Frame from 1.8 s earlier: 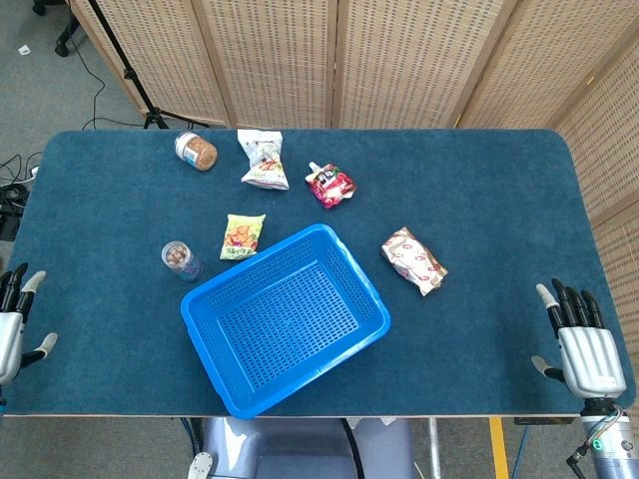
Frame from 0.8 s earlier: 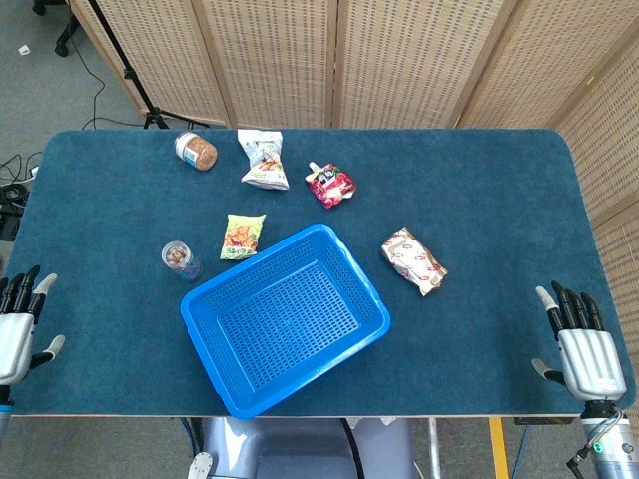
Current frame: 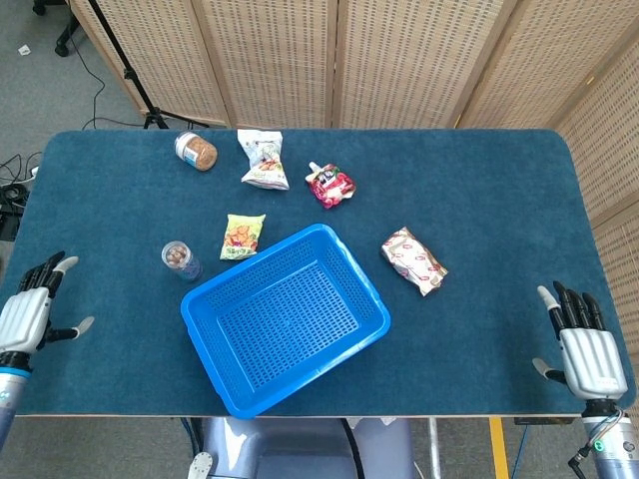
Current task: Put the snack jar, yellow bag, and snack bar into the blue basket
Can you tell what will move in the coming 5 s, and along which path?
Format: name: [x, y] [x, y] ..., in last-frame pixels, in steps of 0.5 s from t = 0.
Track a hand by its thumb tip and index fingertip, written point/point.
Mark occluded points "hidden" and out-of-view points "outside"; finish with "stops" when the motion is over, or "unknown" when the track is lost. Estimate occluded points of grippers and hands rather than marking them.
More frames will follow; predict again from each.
clear snack jar: [181, 259] [181, 259] [181, 259] [181, 259] [181, 259] [182, 253] [177, 246] [165, 238] [177, 246] [220, 280] [245, 304]
left robot hand: [93, 318]/[77, 258] [121, 298]/[112, 241] [147, 287]/[144, 230] [167, 283]/[164, 227] [179, 281]/[174, 227] [185, 272]/[178, 229] [181, 264]/[173, 227] [170, 258]/[162, 219] [180, 268]/[174, 223] [220, 302]/[220, 254] [243, 327]/[246, 280]
right robot hand: [534, 359]/[539, 287] [535, 359]/[541, 287] [533, 359]/[538, 287] [531, 361]/[536, 289] [530, 364]/[533, 291] [527, 367]/[528, 294] [526, 368]/[527, 295] [527, 368]/[529, 294] [528, 367]/[531, 294] stops

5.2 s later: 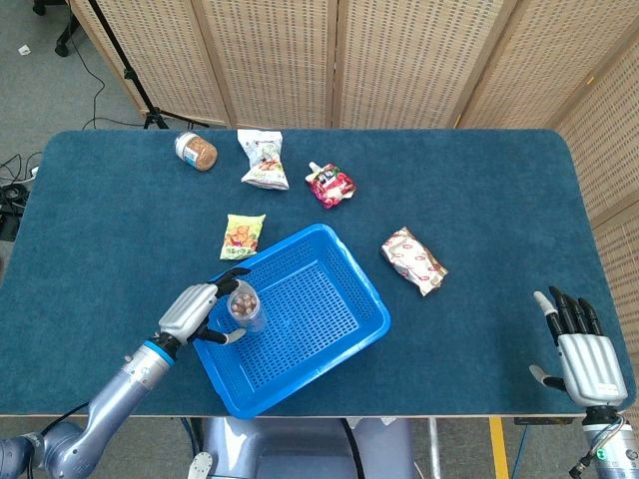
clear snack jar: [247, 308] [263, 309] stops
yellow snack bag: [242, 237] [242, 237] [242, 237] [242, 237] [242, 237] [242, 237] [242, 237] [239, 235] [225, 222] [219, 226] [248, 282]
left robot hand: [245, 331]/[249, 285] [230, 326]/[239, 271] [198, 286]/[205, 226] [202, 269]/[212, 208] [221, 260]/[237, 204] [228, 260]/[245, 206] [236, 262]/[255, 212] [235, 256]/[248, 217] [220, 244]/[232, 202] [210, 251]/[227, 202] [233, 304]/[260, 255]
right robot hand: [531, 366]/[535, 292] [530, 366]/[535, 292] [529, 366]/[533, 293] [533, 364]/[540, 290] [544, 360]/[557, 286] [552, 359]/[567, 285] [557, 358]/[574, 285] [560, 359]/[579, 286] [554, 361]/[571, 287] [547, 364]/[563, 289] [546, 366]/[563, 290]

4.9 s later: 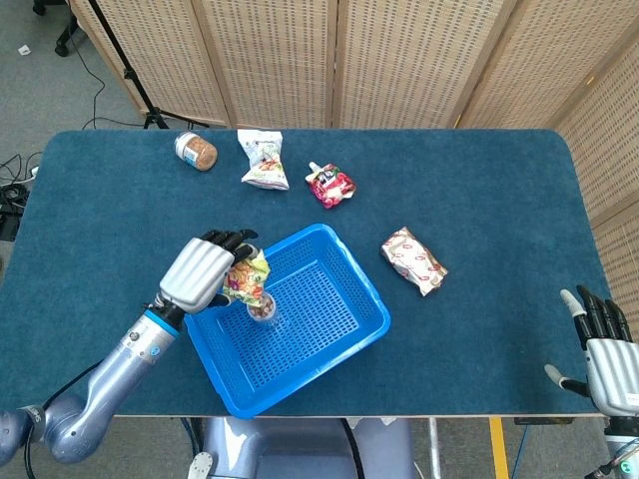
yellow snack bag: [246, 277] [260, 298] [286, 328] [302, 345] stops
left robot hand: [230, 300]/[257, 250] [245, 318]/[272, 272] [259, 327]/[286, 274] [236, 312]/[256, 250] [176, 307]/[184, 241] [123, 323]/[124, 261] [116, 323]/[111, 262] [116, 322]/[110, 261] [114, 321]/[108, 260] [116, 322]/[111, 261] [118, 323]/[114, 262]
right robot hand: [546, 366]/[562, 290] [548, 366]/[565, 290] [548, 365]/[566, 290] [546, 365]/[563, 290] [541, 363]/[555, 289] [529, 358]/[537, 285] [502, 336]/[499, 265] [450, 304]/[434, 236] [427, 299]/[408, 238] [417, 294]/[397, 237] [413, 294]/[389, 235]

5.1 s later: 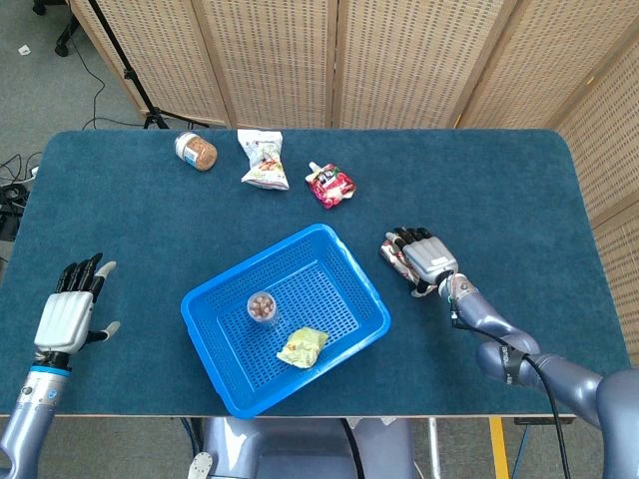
white and red snack bar: [411, 262] [411, 264] [414, 271] [417, 265] [413, 256] [397, 249] [359, 246] [318, 273] [293, 292] [300, 301] [300, 301]
right robot hand: [412, 293]/[387, 235] [409, 289]/[388, 239] [409, 286]/[392, 245] [411, 277]/[395, 237] [408, 268]/[389, 227] [396, 264]/[369, 221] [349, 267]/[318, 222] [312, 299]/[281, 253] [321, 289]/[294, 229] [397, 275]/[368, 204] [468, 323]/[459, 251]

